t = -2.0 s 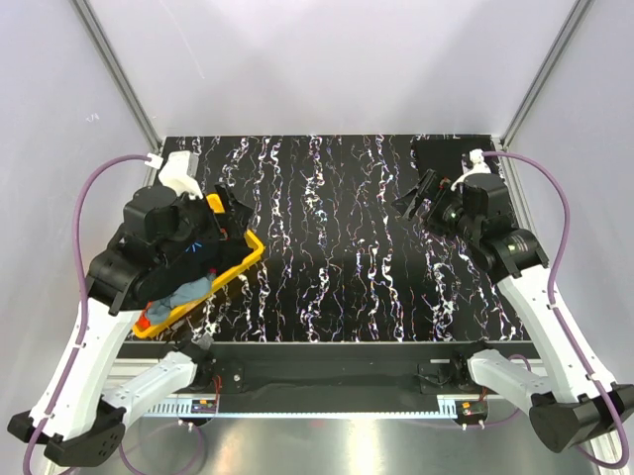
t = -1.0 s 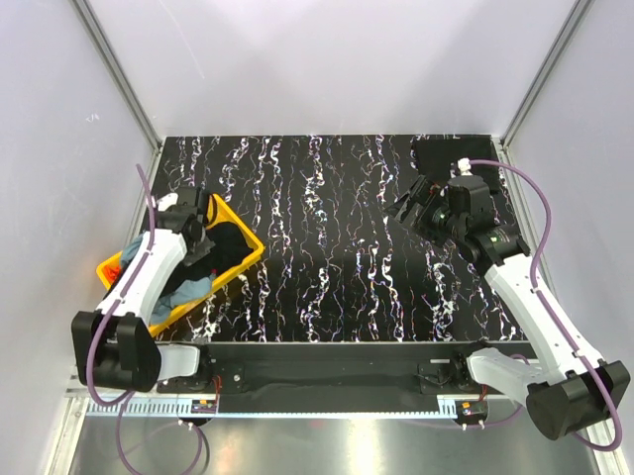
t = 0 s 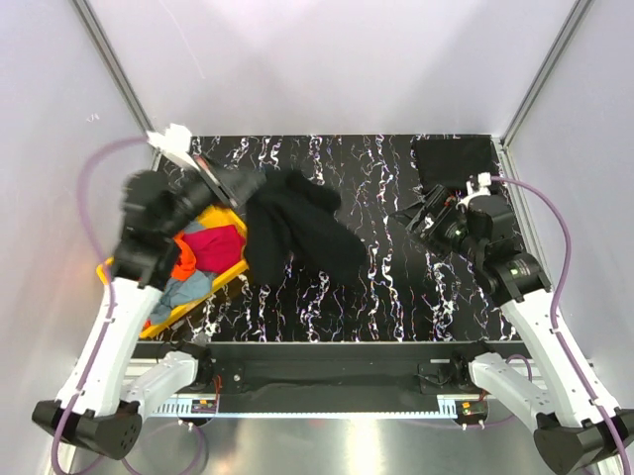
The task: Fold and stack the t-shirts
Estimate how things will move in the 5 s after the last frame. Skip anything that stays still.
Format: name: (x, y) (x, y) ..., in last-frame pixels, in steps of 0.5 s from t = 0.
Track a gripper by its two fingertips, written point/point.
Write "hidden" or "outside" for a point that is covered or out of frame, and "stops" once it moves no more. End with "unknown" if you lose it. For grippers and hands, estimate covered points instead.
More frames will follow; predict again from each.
black t-shirt with blue star logo: (297, 228) (307, 273) (307, 273) (307, 269) (320, 256) (353, 240) (367, 239) (369, 240) (363, 243) (359, 247) (363, 248)
robot's left gripper: (263, 173)/(263, 173) (266, 254)/(266, 254) (263, 251)/(263, 251) (265, 247)/(265, 247) (278, 148)/(278, 148) (270, 256)/(280, 253) (294, 228)/(311, 227) (328, 232)/(334, 233) (289, 212)/(289, 212) (274, 289)/(282, 288) (303, 215)/(324, 223)
robot's right gripper: (392, 216)/(413, 234) (376, 255)/(395, 274) (356, 274)/(372, 291) (363, 279)/(367, 283) (411, 175)/(411, 175) (420, 245)/(420, 245) (424, 279)/(424, 279) (421, 278)/(421, 278) (425, 280)/(425, 280) (451, 274)/(451, 274) (449, 274)/(449, 274)

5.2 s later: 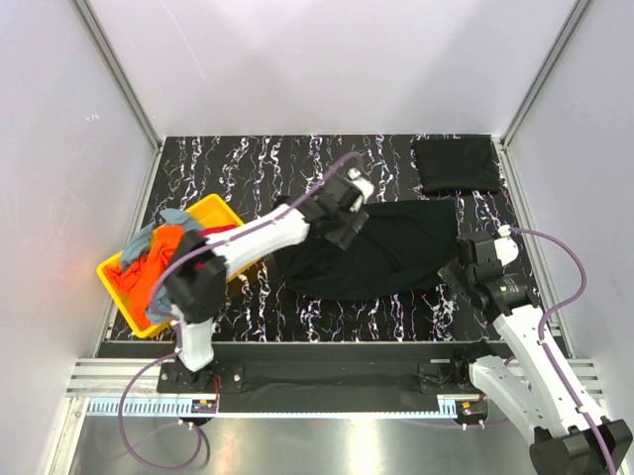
black t-shirt with blue star logo: (365, 248) (365, 250) (366, 251) (368, 246) (386, 181) (386, 223) (384, 261) (384, 266) (384, 266) (383, 266) (383, 258)
robot's left gripper: (325, 223)/(344, 237) (320, 236)/(320, 236) (296, 192)/(296, 192) (278, 274)/(279, 274) (303, 75)/(304, 75) (296, 229)/(296, 228) (276, 292)/(291, 290) (296, 273)/(313, 277) (303, 279)/(306, 280) (284, 261)/(284, 261) (281, 204)/(281, 204)
robot's right gripper: (443, 272)/(443, 272) (434, 272)/(434, 272) (445, 263)/(445, 263) (477, 259)/(477, 259) (510, 109)/(510, 109) (524, 220)/(524, 220) (480, 272)/(488, 284) (467, 264)/(475, 279) (456, 273)/(464, 288) (451, 289)/(452, 290) (483, 232)/(483, 232)

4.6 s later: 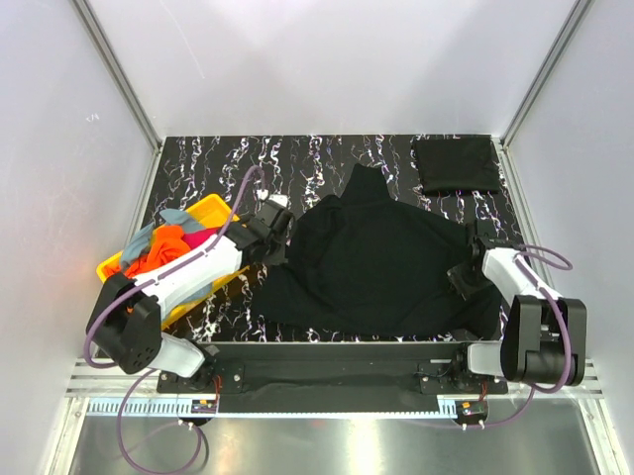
black t-shirt with blue star logo: (382, 266) (383, 255) (384, 251) (384, 252) (384, 252) (384, 252) (384, 252) (384, 252) (380, 253) stops
robot's left gripper: (278, 256)/(278, 256) (288, 179)/(288, 179) (267, 276)/(270, 275) (247, 283)/(266, 279) (237, 255)/(253, 246) (229, 259)/(245, 246) (229, 258)/(244, 248) (228, 264)/(243, 250) (219, 272)/(235, 257) (236, 295)/(249, 281) (246, 315)/(257, 296)
robot's right gripper: (452, 292)/(452, 292) (503, 215)/(503, 215) (478, 251)/(481, 256) (405, 234)/(414, 242) (305, 228)/(311, 228) (293, 243)/(300, 241) (294, 249)/(294, 249) (296, 244)/(296, 244) (313, 305)/(313, 305) (319, 326)/(322, 324) (320, 316)/(324, 314)

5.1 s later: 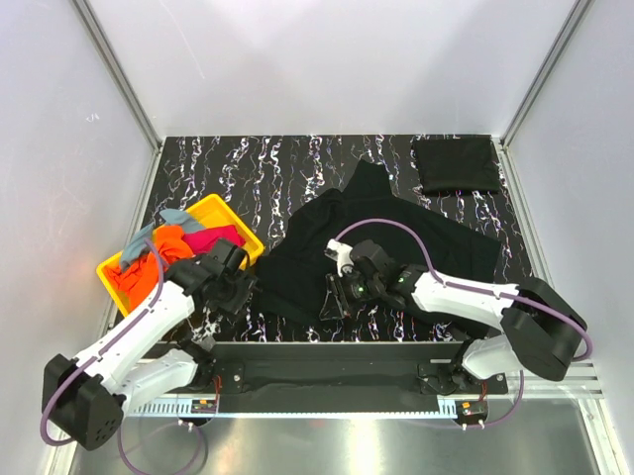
robot's left gripper: (247, 310)/(257, 290) (257, 298)/(265, 278) (262, 300)/(268, 284) (263, 292)/(263, 292) (249, 285)/(249, 285) (254, 293)/(263, 280) (258, 300)/(265, 285) (260, 295)/(265, 280) stops
robot's right gripper: (321, 316)/(325, 314) (327, 308)/(332, 306) (333, 305)/(338, 302) (348, 293)/(357, 292) (374, 268)/(390, 276) (409, 276)/(420, 290) (407, 268)/(419, 280) (411, 265)/(423, 276) (419, 263)/(431, 274) (430, 261)/(442, 272) (429, 261)/(442, 271)

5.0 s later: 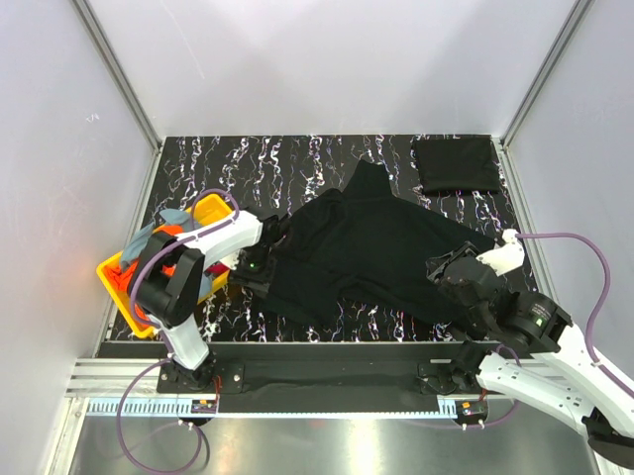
black t-shirt with blue star logo: (378, 253) (378, 253) (379, 252) (380, 249) (377, 247) (364, 241) (364, 240) (364, 240) (365, 241) (368, 244) (371, 251)
robot's left gripper: (263, 297)/(266, 286) (265, 295)/(266, 293) (268, 274)/(268, 274) (253, 220)/(253, 220) (229, 225)/(229, 225) (213, 219)/(213, 219) (215, 219)/(215, 219) (219, 218)/(219, 218) (213, 206)/(213, 206) (210, 235)/(210, 235) (215, 244)/(215, 244)
robot's right gripper: (429, 261)/(442, 271) (431, 260)/(444, 270) (419, 271)/(430, 283) (440, 275)/(447, 289) (393, 246)/(402, 253) (372, 229)/(383, 236) (424, 249)/(436, 267) (436, 276)/(445, 290) (471, 256)/(471, 256) (472, 279)/(480, 291) (468, 276)/(475, 289)

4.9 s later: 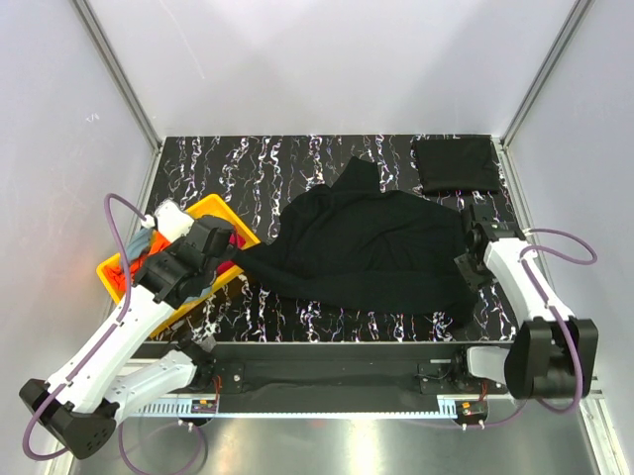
black t-shirt with blue star logo: (371, 251) (371, 251) (374, 244) (375, 250) (375, 250) (375, 250) (371, 239) (361, 215) (349, 210) (318, 271) (333, 191)
robot's left gripper: (215, 244)/(215, 244) (217, 242)/(217, 242) (210, 230)/(210, 230) (210, 259)/(210, 259) (210, 263)/(210, 263) (208, 262)/(208, 262) (208, 250)/(208, 250) (191, 178)/(191, 178) outside (46, 77)/(46, 77) (176, 20)/(176, 20)
robot's right gripper: (466, 276)/(473, 289) (461, 281)/(464, 287) (492, 241)/(492, 241) (467, 287)/(472, 301) (462, 282)/(466, 292) (465, 288)/(465, 290) (497, 250)/(497, 250) (523, 187)/(523, 187) (631, 213)/(631, 213) (556, 151)/(556, 151) (526, 77)/(526, 77)

